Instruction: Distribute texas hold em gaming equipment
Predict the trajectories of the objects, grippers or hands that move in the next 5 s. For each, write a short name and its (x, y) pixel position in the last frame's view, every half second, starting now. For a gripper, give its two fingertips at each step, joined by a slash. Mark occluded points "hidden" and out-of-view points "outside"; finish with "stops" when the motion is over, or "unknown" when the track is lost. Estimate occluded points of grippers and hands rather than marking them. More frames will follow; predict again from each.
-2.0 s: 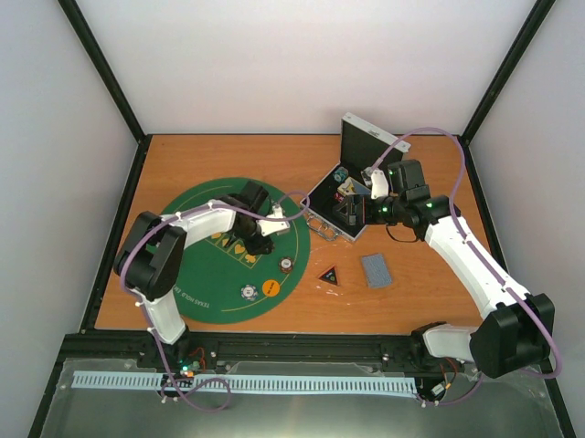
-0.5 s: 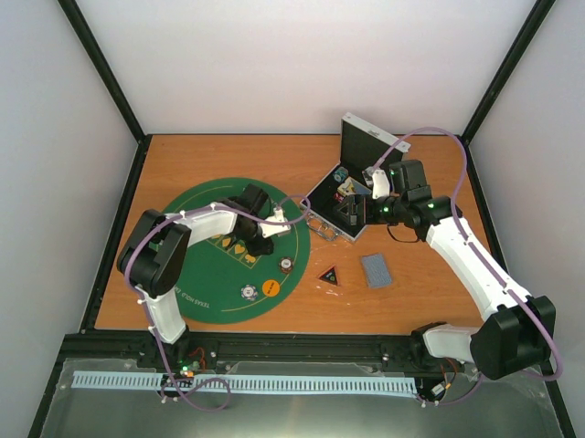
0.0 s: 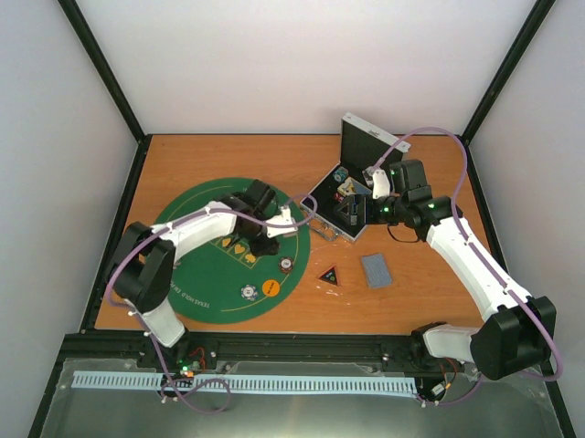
robot's left gripper: (272, 241)/(276, 253) (284, 255)/(286, 268) (284, 258)/(286, 270) (285, 256)/(287, 268) (285, 255)/(287, 269) (287, 251)/(290, 274) (245, 195)/(259, 220) (194, 205)/(218, 221) (196, 213)/(221, 227) stops
robot's right gripper: (335, 210)/(358, 211) (336, 210)/(359, 210) (337, 209)/(359, 210) (337, 209)/(360, 209) (337, 209)/(359, 209) (336, 210)/(360, 210) (347, 211)/(376, 211) (338, 234)/(368, 231) (321, 262)/(351, 256) (316, 274)/(347, 264) (318, 254)/(350, 241)

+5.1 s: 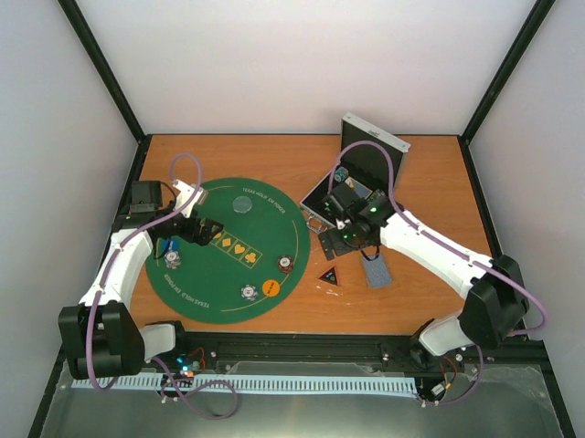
blue-backed deck of cards: (376, 271) (376, 271) (376, 271) (376, 271) (376, 271) (376, 271) (377, 270) hidden hidden hidden (238, 218)
robot's left gripper: (197, 213)/(222, 227) (199, 214)/(223, 228) (200, 214)/(224, 228) (201, 216)/(224, 229) (201, 216)/(224, 229) (201, 215)/(225, 229) (201, 215)/(224, 229) (201, 214)/(224, 227) (218, 203)/(231, 211) (241, 211)/(246, 215) (243, 218)/(247, 221)
robot's right gripper: (326, 250)/(360, 238) (361, 261)/(396, 258) (361, 277)/(395, 273) (361, 283)/(395, 278) (361, 286)/(394, 282) (364, 285)/(392, 283) (366, 282)/(386, 281) (359, 270)/(376, 266) (309, 246)/(323, 235) (271, 245)/(280, 230) (264, 242)/(272, 226)

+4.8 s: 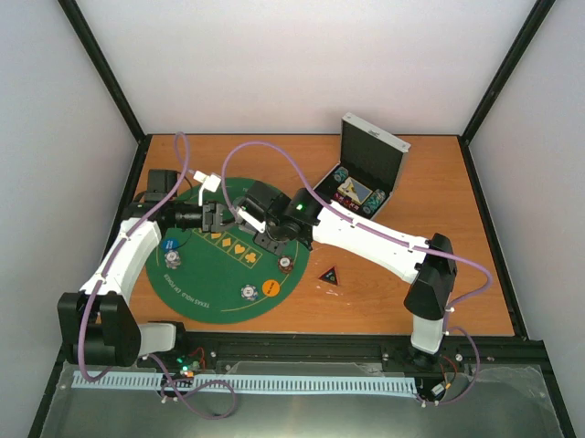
blue-backed deck of cards: (239, 217) hidden hidden (241, 217) (255, 199) (259, 189) (260, 186) (261, 188) stops
robot's left gripper: (243, 215)/(247, 218) (245, 219)/(249, 222) (250, 224)/(252, 226) (252, 224)/(252, 225) (251, 200)/(251, 201) (245, 176)/(243, 178) (251, 179)/(250, 180) (253, 183)/(251, 184) (255, 183)/(255, 183) stops
robot's right gripper: (264, 242)/(273, 226) (263, 241)/(270, 225) (268, 237)/(273, 219) (263, 243)/(274, 206) (286, 225)/(309, 193) (259, 210)/(277, 163) (249, 215)/(262, 162) (257, 211)/(270, 161) (271, 211)/(284, 163) (272, 212)/(277, 170) (272, 202)/(276, 174)

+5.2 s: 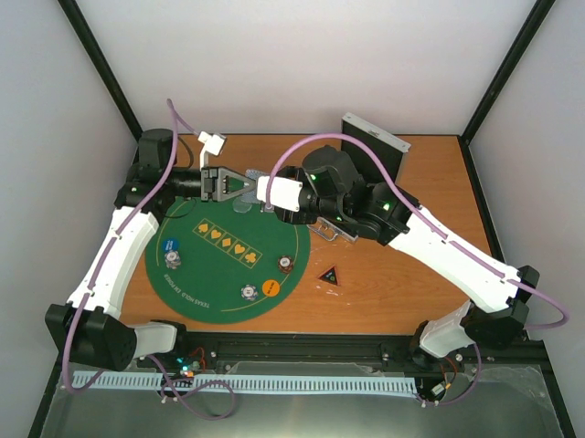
blue-backed deck of cards: (265, 189) (265, 191) (265, 193) (264, 196) (263, 197) (262, 198) (260, 199) (259, 199) (264, 196) (266, 194) (271, 194)
blue-backed playing card: hidden hidden hidden hidden hidden hidden hidden (255, 202) (259, 197) (259, 193) (259, 187)
robot's left gripper: (257, 185)/(257, 186) (258, 188)/(257, 189) (254, 180)/(259, 186) (250, 179)/(258, 186) (259, 181)/(268, 194) (253, 180)/(264, 191) (248, 178)/(258, 191) (241, 168)/(250, 181) (235, 178)/(245, 187) (238, 188)/(240, 190) (250, 189)/(249, 190)
robot's right gripper: (273, 202)/(277, 175) (273, 204)/(277, 180) (272, 205)/(275, 181) (278, 207)/(282, 184) (276, 208)/(280, 185) (277, 209)/(281, 186) (279, 209)/(283, 186) (280, 210)/(285, 187) (285, 204)/(290, 182) stops

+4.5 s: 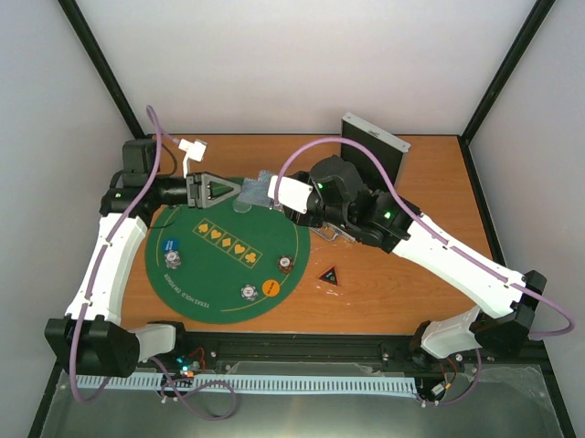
blue-backed deck of cards: (266, 194) (272, 194) (277, 194) (282, 195) (286, 201) (290, 207) (294, 213) (297, 221) stops
blue-backed playing card: (259, 193) (259, 186) (259, 179) (253, 175) (224, 187) (195, 198) (170, 209) (168, 212) (196, 221) (226, 229) (268, 223)
robot's left gripper: (239, 187)/(240, 189) (250, 189)/(250, 189) (250, 187)/(250, 187) (240, 157)/(240, 157) (186, 147)/(186, 147) (174, 179)/(175, 179) (158, 203)/(158, 203) (160, 207)/(160, 207) (169, 222)/(169, 222) (215, 228)/(215, 228) (262, 212)/(262, 212)
robot's right gripper: (284, 201)/(290, 179) (283, 201)/(290, 179) (285, 204)/(291, 182) (294, 209)/(301, 188) (298, 223)/(305, 203) (298, 227)/(305, 206) (299, 226)/(307, 206) (301, 237)/(309, 217) stops

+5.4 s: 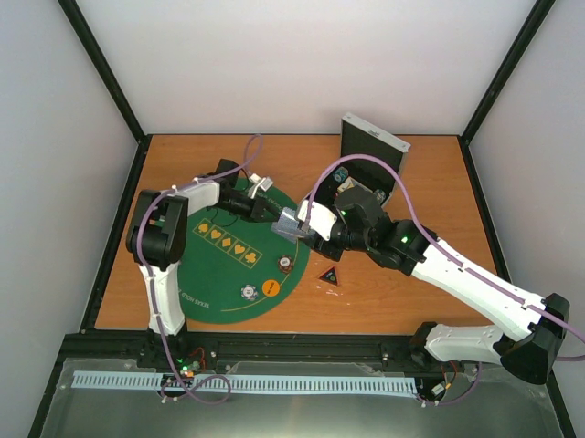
blue-backed playing card: hidden hidden hidden hidden hidden (293, 225) (293, 224) (292, 222) (291, 221) (256, 196) (218, 170)
robot's left gripper: (280, 219)/(280, 219) (278, 226)/(281, 226) (264, 215)/(281, 218) (248, 164)/(264, 174) (278, 199)/(286, 212) (283, 205)/(293, 216) (279, 202)/(290, 215) (271, 198)/(278, 207) (280, 208)/(281, 211) (279, 209)/(279, 209) (239, 175)/(239, 175)

